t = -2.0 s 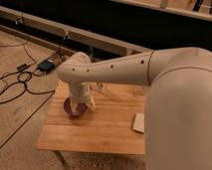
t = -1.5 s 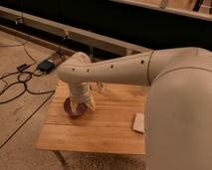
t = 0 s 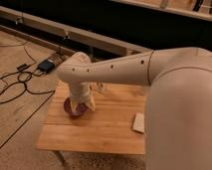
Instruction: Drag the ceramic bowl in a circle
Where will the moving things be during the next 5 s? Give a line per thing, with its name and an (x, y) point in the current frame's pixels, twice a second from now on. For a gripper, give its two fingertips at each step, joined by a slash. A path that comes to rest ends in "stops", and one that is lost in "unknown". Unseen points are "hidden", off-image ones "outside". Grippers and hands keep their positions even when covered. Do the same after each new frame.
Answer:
robot's right gripper: (73, 113)/(94, 110) (73, 113)/(94, 110) (73, 113)/(94, 110) (73, 113)/(94, 110) (73, 113)/(94, 110) (78, 111)/(98, 109) (83, 102)/(102, 101) (85, 102)/(103, 104) (83, 106)/(100, 108) (82, 110)/(99, 111) (81, 111)/(98, 111)

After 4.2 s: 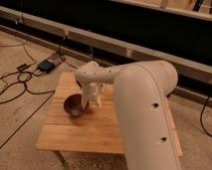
purple ceramic bowl: (76, 106) (76, 106) (76, 106) (76, 106) (77, 106) (78, 108) (80, 108) (89, 109) (98, 104) (88, 101) (74, 107)
robot's right gripper: (83, 108)/(100, 110) (81, 111)/(98, 111) (81, 111)/(98, 111) (81, 111)/(97, 111) (87, 111)/(92, 111) (89, 111)/(90, 111) (91, 112)/(92, 112) (99, 114)/(100, 115) (109, 109)/(110, 109) (100, 103)/(101, 104) (84, 108)/(85, 108)

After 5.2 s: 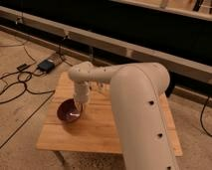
purple ceramic bowl: (70, 110) (72, 118) (86, 118) (100, 109) (97, 99) (83, 99) (71, 103) (68, 114) (78, 118) (90, 112) (93, 104)
robot's right gripper: (82, 113)/(83, 113) (84, 122)/(85, 122) (97, 123)/(98, 123) (110, 116)/(111, 116) (107, 103)/(108, 104) (93, 101)/(94, 101) (81, 105)/(82, 105) (79, 117)/(80, 117) (88, 123)/(89, 123) (101, 120)/(102, 120) (104, 107)/(106, 108)

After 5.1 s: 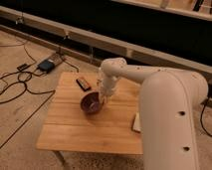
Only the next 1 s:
robot's right gripper: (103, 106)/(104, 106) (98, 105)/(106, 107) (93, 103)/(112, 108)

